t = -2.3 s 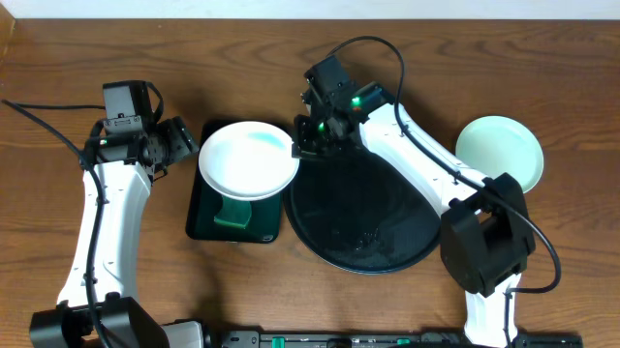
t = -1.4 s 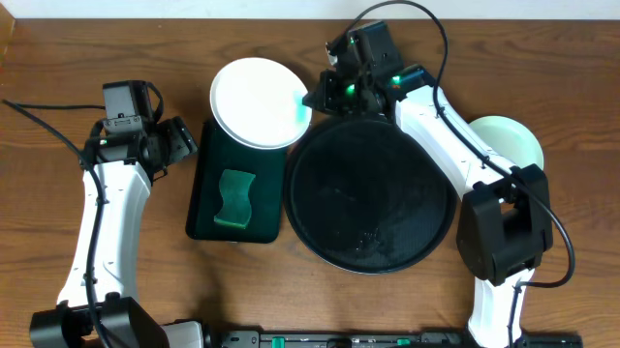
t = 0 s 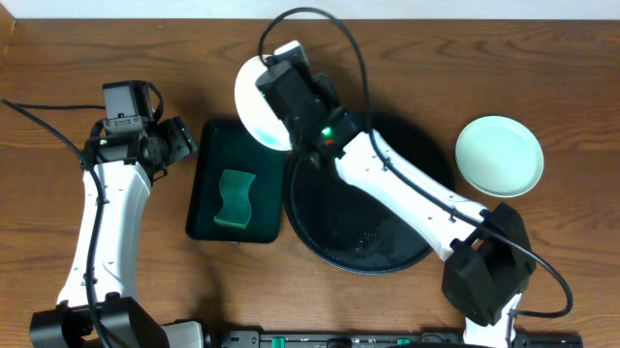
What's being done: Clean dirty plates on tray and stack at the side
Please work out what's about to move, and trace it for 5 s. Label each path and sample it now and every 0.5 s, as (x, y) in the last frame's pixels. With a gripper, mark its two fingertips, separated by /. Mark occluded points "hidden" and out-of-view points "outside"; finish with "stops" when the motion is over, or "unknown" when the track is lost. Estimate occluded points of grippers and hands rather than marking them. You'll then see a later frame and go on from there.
white plate: (275, 102) (263, 97) (255, 96) (253, 97) (250, 99) (251, 100) (253, 100) (250, 99) (250, 99) (249, 99) (268, 108)
robot's right gripper: (309, 83)/(309, 83) (289, 80)/(289, 80) (272, 79)/(272, 79) (263, 83)/(263, 83) (264, 83)/(264, 83) (265, 83)/(265, 83) (266, 83)/(266, 83) (265, 83)/(265, 83) (266, 83)/(266, 83) (269, 86)/(269, 86) (295, 103)/(295, 103)

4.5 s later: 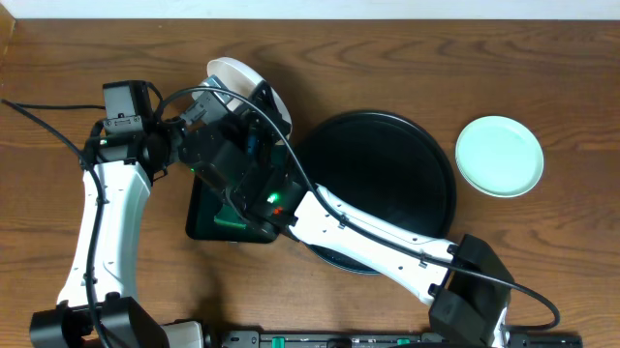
white plate: (249, 99) (268, 108) (303, 103) (386, 88) (490, 99) (522, 122) (511, 151) (504, 155) stops
robot's right gripper: (269, 86)/(269, 86) (295, 103)/(295, 103) (339, 97)/(339, 97) (443, 87)/(443, 87) (558, 111)/(558, 111) (584, 142)/(584, 142) (554, 173)/(554, 173) (535, 184)/(538, 188) (508, 167)/(536, 194) (448, 159)/(485, 169) (428, 161)/(471, 164)

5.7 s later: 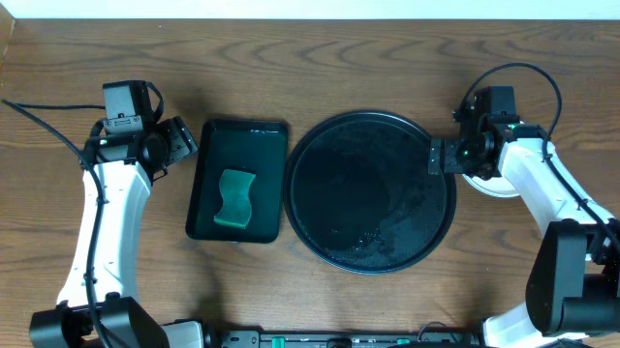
robot's right gripper: (428, 161)/(471, 164) (428, 161)/(471, 164) (426, 156)/(470, 158) (429, 132)/(480, 128) (462, 136)/(524, 132) (505, 168)/(580, 164) (499, 188)/(569, 185) (480, 185)/(542, 182) (456, 195)/(510, 192) (453, 199)/(506, 196) (453, 199)/(506, 196)

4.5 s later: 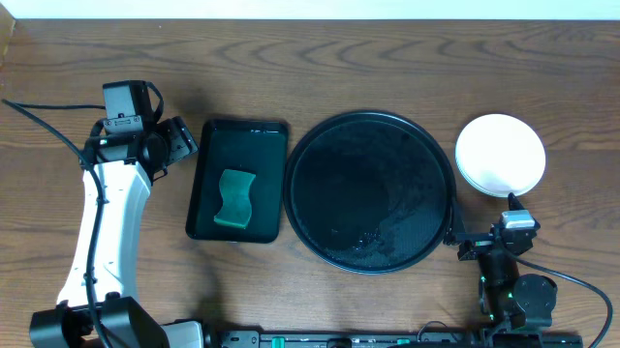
robot's left gripper: (146, 155)/(182, 138) (146, 155)/(182, 138) (146, 155)/(182, 138) (146, 155)/(182, 138) (145, 154)/(181, 137) (122, 142)/(162, 122) (90, 153)/(138, 131) (85, 160)/(133, 138) (71, 186)/(122, 163) (60, 256)/(115, 240) (84, 267)/(136, 256)

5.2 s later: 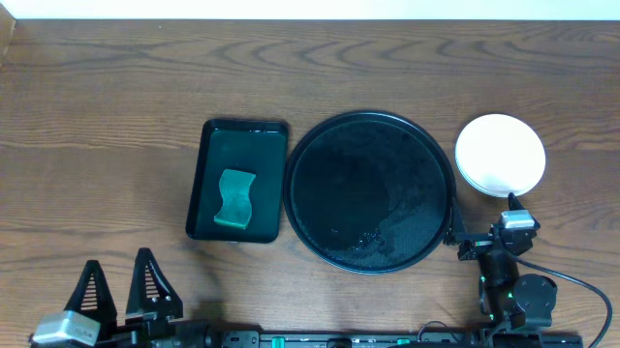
robot's left gripper: (93, 259)/(143, 247) (68, 240)/(123, 235) (90, 201)/(138, 201) (129, 185)/(167, 182) (148, 187)/(181, 181) (165, 196)/(195, 186) (169, 204)/(201, 193) (167, 203)/(203, 194) (174, 201)/(212, 195) stops

